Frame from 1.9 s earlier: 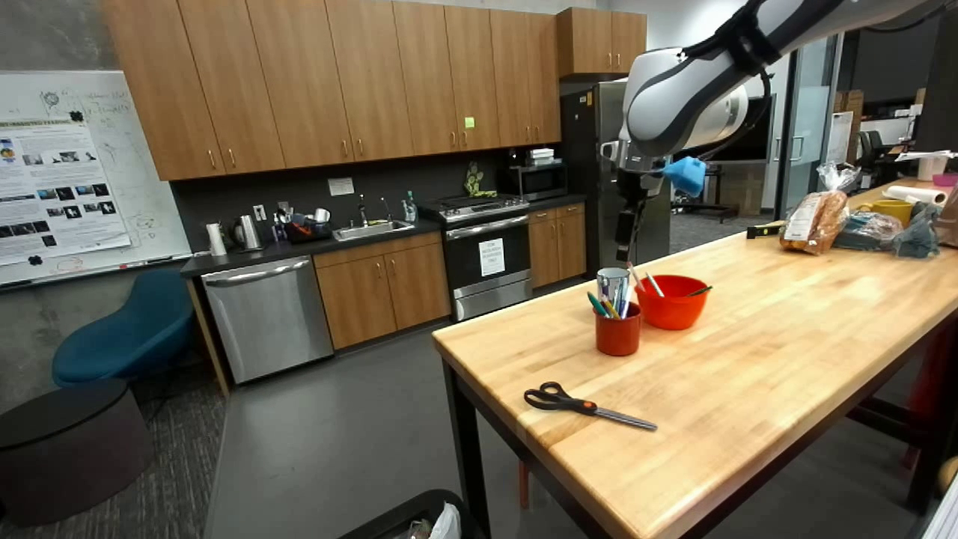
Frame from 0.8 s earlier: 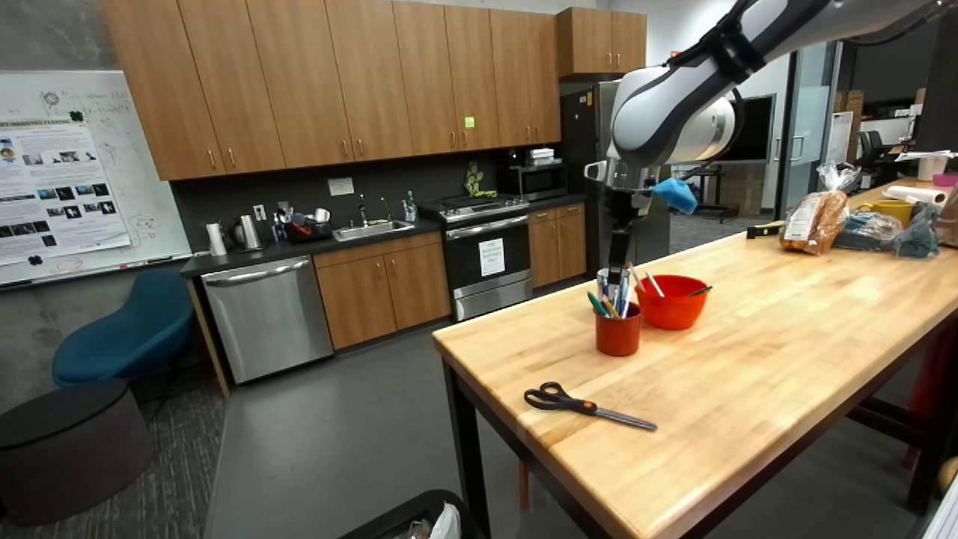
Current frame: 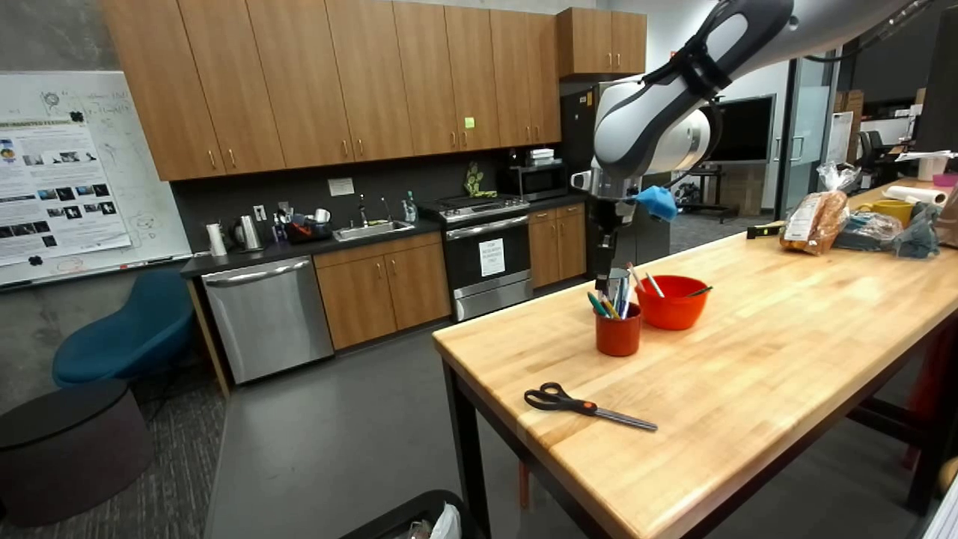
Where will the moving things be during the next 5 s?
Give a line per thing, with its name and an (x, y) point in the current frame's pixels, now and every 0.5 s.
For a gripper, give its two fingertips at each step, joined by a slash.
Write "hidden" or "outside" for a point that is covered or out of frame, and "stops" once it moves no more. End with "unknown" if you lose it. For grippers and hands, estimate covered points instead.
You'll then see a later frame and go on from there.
purple pen: (609, 301) (609, 293) (608, 285) (614, 258) (629, 242) (642, 251) (653, 270) (661, 281) (662, 295) (662, 302) (662, 302)
gripper: (603, 279)/(601, 290) (604, 282)/(604, 284) (605, 266)/(605, 268) (614, 232)/(614, 234) (632, 209)/(630, 211) (643, 218)/(642, 221) (651, 241)/(649, 243) (659, 252)/(658, 255) (661, 255)/(657, 263) (653, 250)/(643, 265) (645, 257)/(632, 270)

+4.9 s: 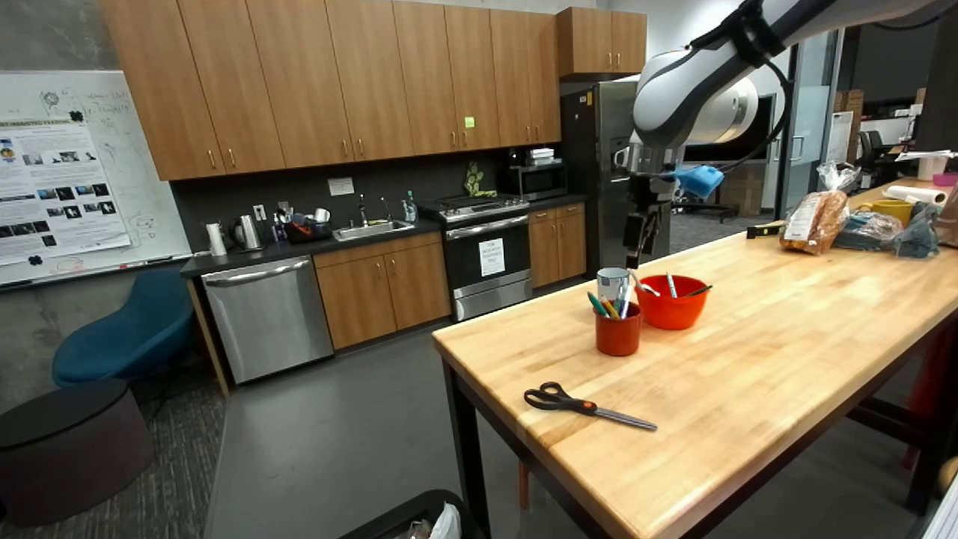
yellow pen: (617, 319) (617, 319) (617, 319) (617, 319) (617, 319) (617, 319) (617, 319) (616, 313) (615, 307) (625, 263) (637, 238)
gripper: (646, 256)/(632, 269) (643, 265)/(633, 277) (640, 271)/(636, 289) (629, 282)/(634, 307) (618, 287)/(627, 317) (608, 289)/(619, 321) (601, 297)/(608, 320) (602, 297)/(603, 300) (604, 276)/(604, 279) (617, 231)/(617, 233) (633, 201)/(632, 203)

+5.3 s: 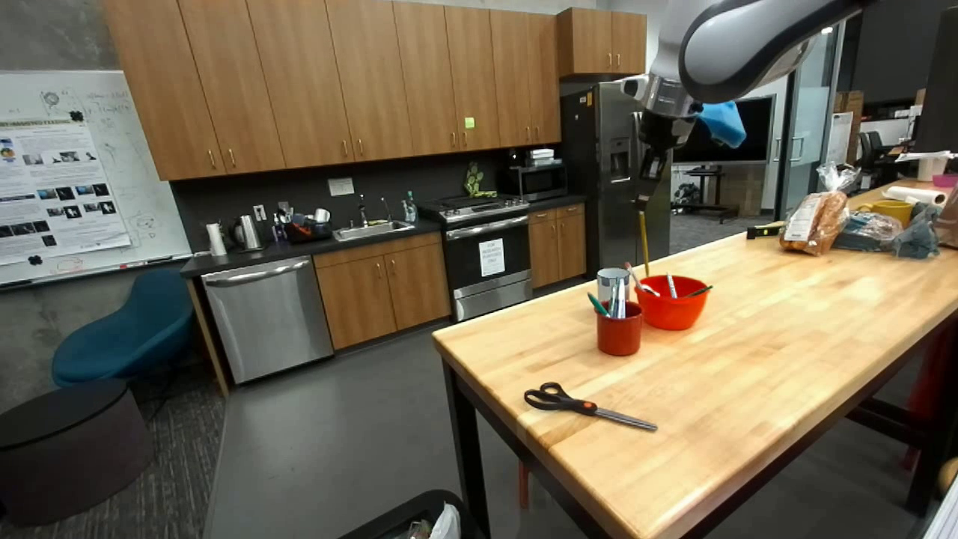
yellow pen: (645, 241) (655, 265) (653, 284) (656, 296) stops
gripper: (639, 207)/(638, 209) (645, 235)/(645, 238) (643, 253)/(643, 255) (639, 250)/(638, 264) (625, 250)/(626, 270) (613, 256)/(615, 271) (612, 261)/(613, 275) (615, 266)/(615, 278) (616, 271)/(617, 283) (615, 279)/(615, 285) (614, 284)/(614, 285)

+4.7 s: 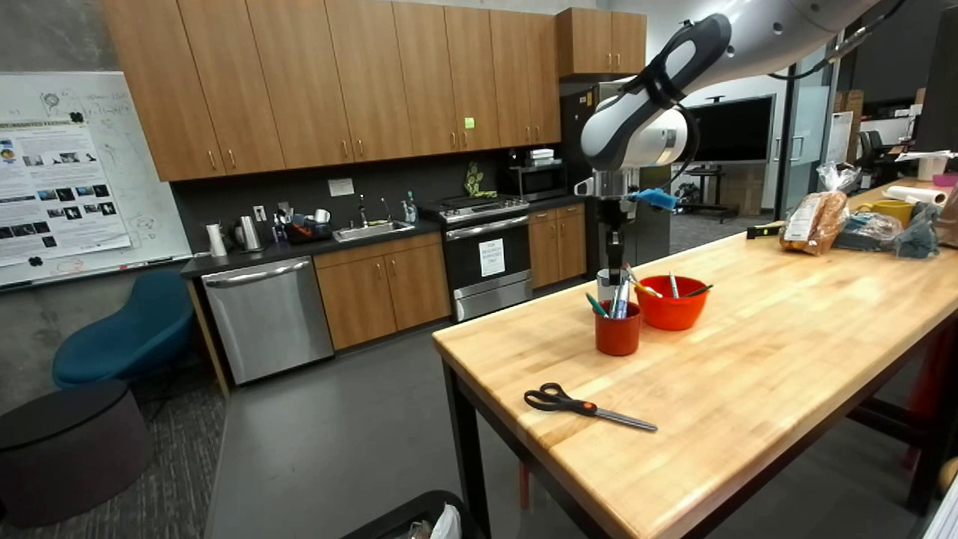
dark blue pen: (614, 311) (614, 311) (614, 311) (614, 311) (614, 311) (613, 310) (611, 305) (612, 285) (625, 255) (653, 237) (670, 255)
gripper: (614, 282)/(615, 285) (615, 285)/(615, 286) (619, 281)/(621, 286) (622, 275)/(626, 283) (626, 285)/(630, 292) (626, 289)/(627, 291) (623, 284)/(624, 285) (625, 263)/(626, 264) (645, 224)/(646, 225) (675, 205)/(676, 207) (694, 231)/(695, 233)

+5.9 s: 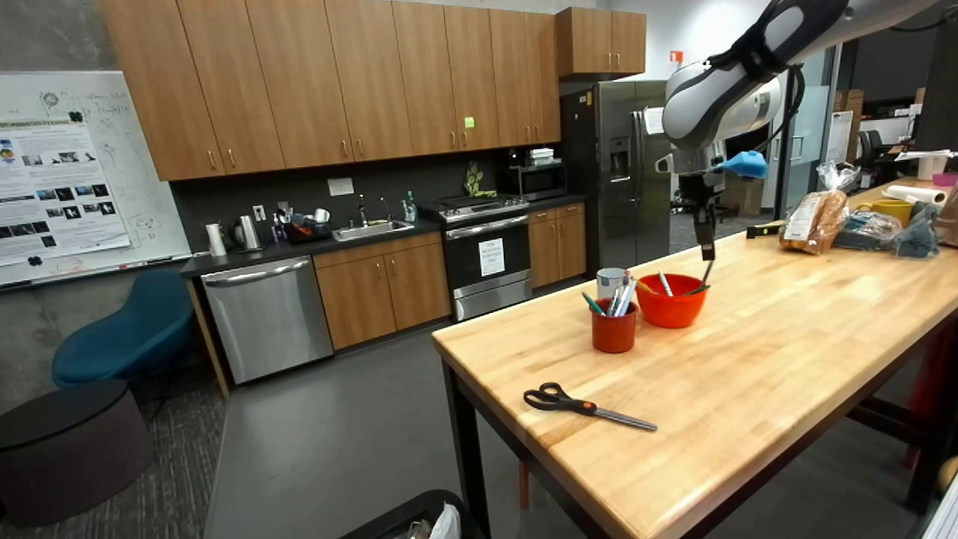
red mug: (614, 326) (614, 326) (614, 326) (614, 326) (614, 326) (613, 326) (599, 329) (580, 332) stops
gripper: (710, 258)/(709, 261) (689, 249)/(685, 258) (666, 258)/(656, 264) (660, 274)/(648, 276) (654, 289)/(642, 293) (640, 304)/(629, 310) (627, 308)/(616, 316) (604, 316)/(594, 326) (600, 316)/(591, 326) (615, 302)/(601, 310) (616, 299)/(595, 302)

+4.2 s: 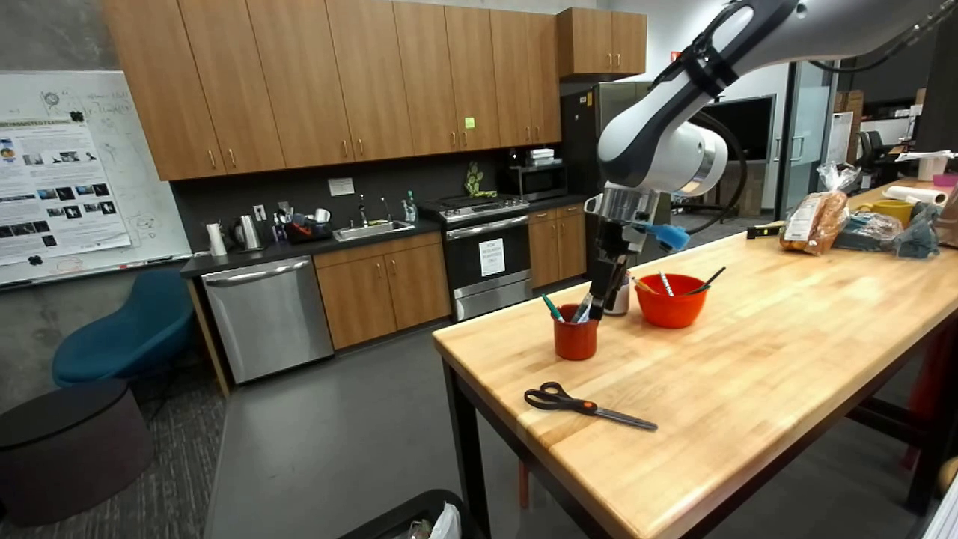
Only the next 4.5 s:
gripper: (605, 312)/(595, 321) (618, 300)/(602, 306) (615, 299)/(591, 300) (608, 304)/(580, 302) (601, 308)/(575, 305) (592, 312)/(584, 311) (589, 307)/(583, 306) (598, 306)/(589, 305) (596, 300)/(592, 300) (599, 296)/(594, 295)

